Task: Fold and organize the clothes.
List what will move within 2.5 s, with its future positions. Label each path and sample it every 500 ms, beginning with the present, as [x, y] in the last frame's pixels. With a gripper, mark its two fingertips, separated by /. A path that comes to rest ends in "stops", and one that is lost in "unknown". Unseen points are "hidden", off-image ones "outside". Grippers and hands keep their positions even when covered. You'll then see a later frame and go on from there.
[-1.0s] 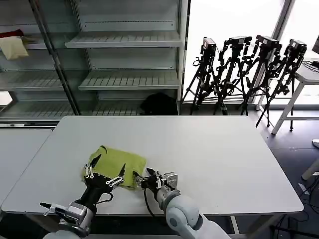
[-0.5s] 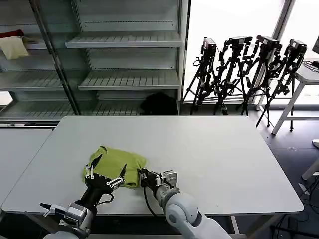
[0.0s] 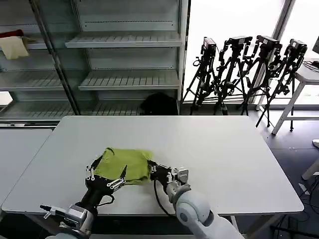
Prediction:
folded green garment: [122, 166] [154, 164] [172, 163] stops
robot's left gripper: [104, 157]/[125, 164] [106, 158]/[127, 165] [106, 158]/[127, 166] [112, 158]/[133, 166] [107, 164]/[128, 169] [102, 173]/[124, 177]
robot's right gripper: [147, 160]/[147, 160] [177, 153]/[177, 153] [201, 153]/[217, 150] [236, 150]/[256, 149] [252, 175]/[277, 176] [257, 186]/[284, 188]

